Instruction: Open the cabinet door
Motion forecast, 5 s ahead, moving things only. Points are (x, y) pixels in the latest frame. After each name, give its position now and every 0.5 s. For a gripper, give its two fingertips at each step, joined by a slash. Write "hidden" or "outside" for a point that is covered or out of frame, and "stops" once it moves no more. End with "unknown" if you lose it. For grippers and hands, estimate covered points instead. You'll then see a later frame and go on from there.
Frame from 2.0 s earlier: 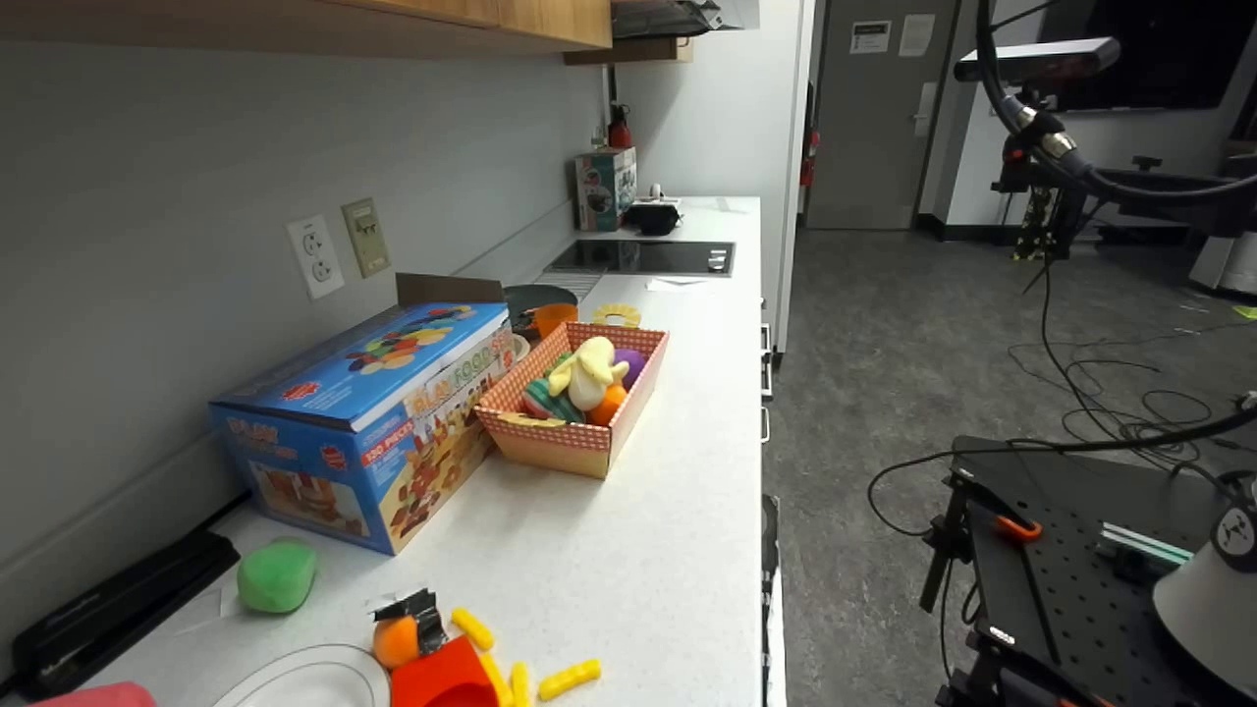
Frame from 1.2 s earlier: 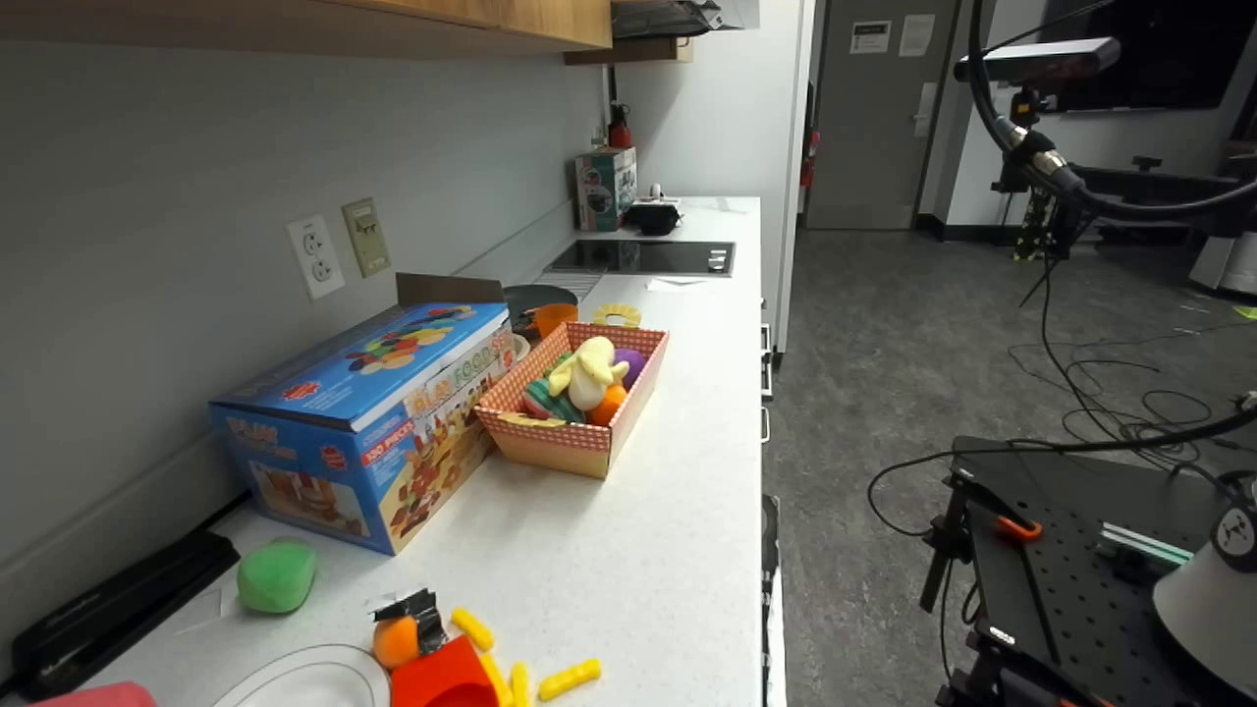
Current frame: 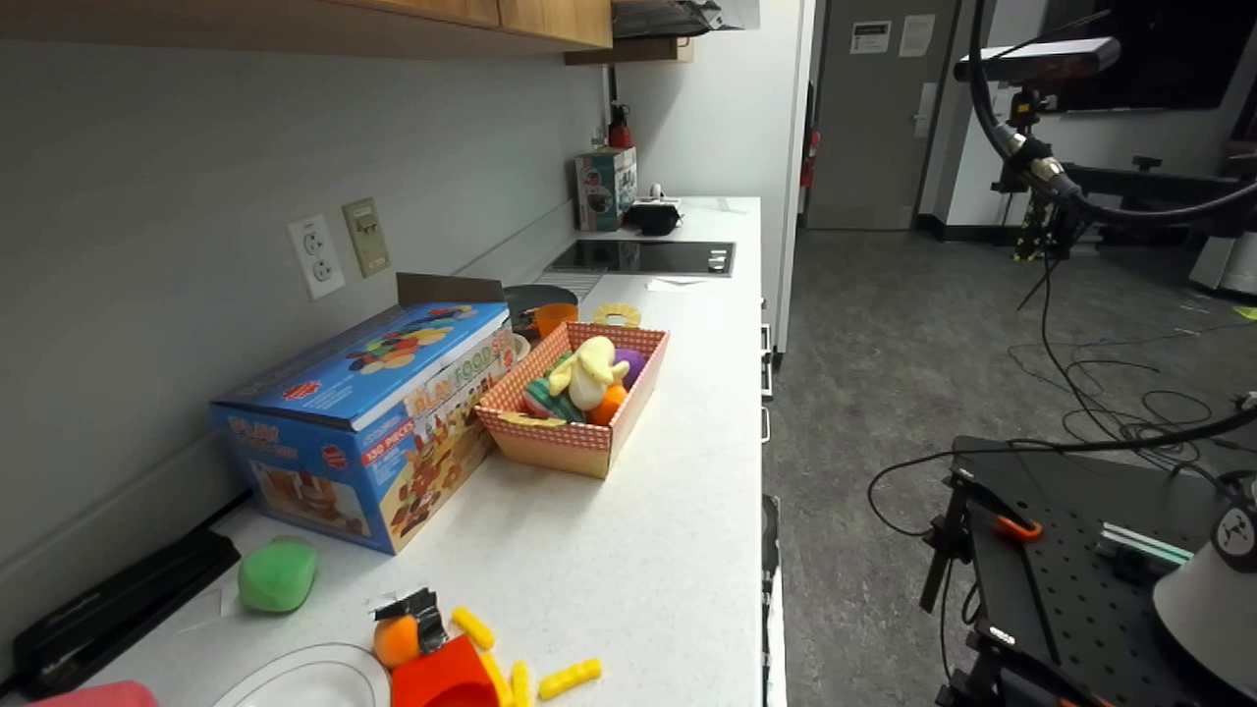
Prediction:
wooden cabinet door: (558, 20) (580, 20) (612, 18) (644, 18) (658, 18) (662, 18) (669, 18) (676, 18) (684, 18) (693, 18) (702, 18)

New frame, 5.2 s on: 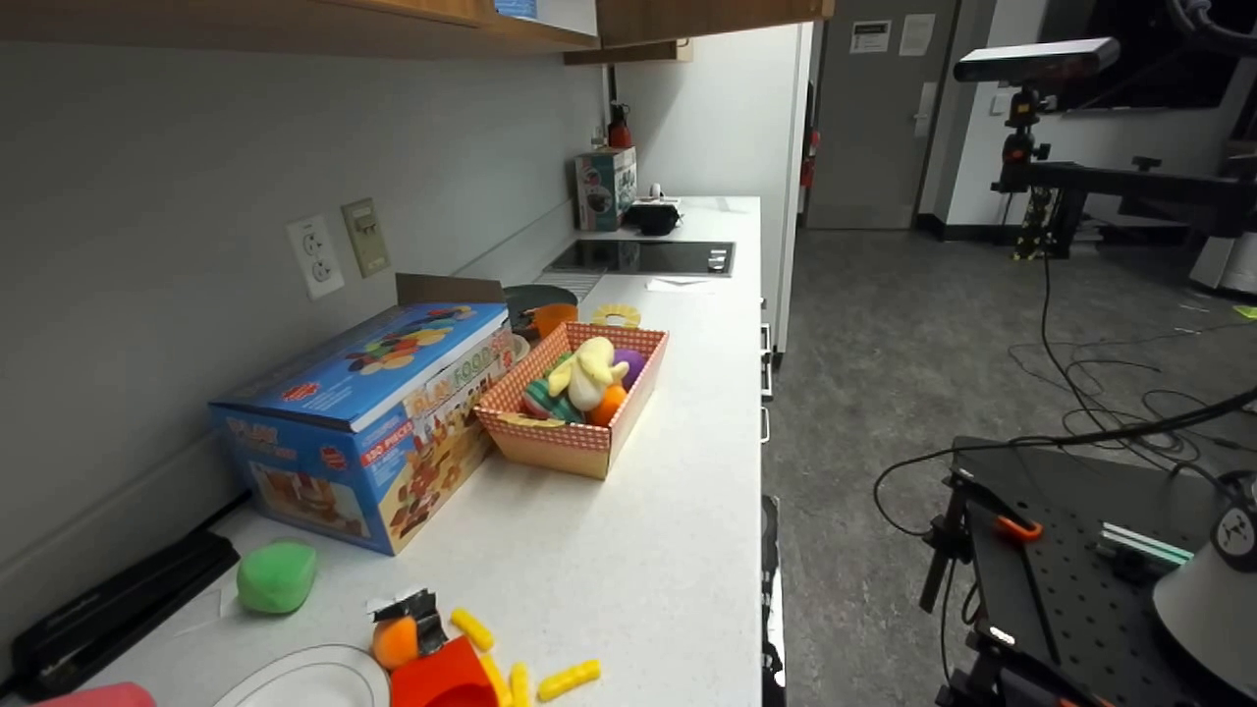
wooden cabinet door: (705, 18) (694, 18) (682, 18) (672, 18) (672, 18) (672, 18) (672, 18) (672, 18) (670, 18) (678, 18) (707, 18)
black robot gripper: outside outside outside (806, 145)/(808, 170) (787, 111)/(792, 126) (768, 76)/(775, 82) outside outside outside outside outside

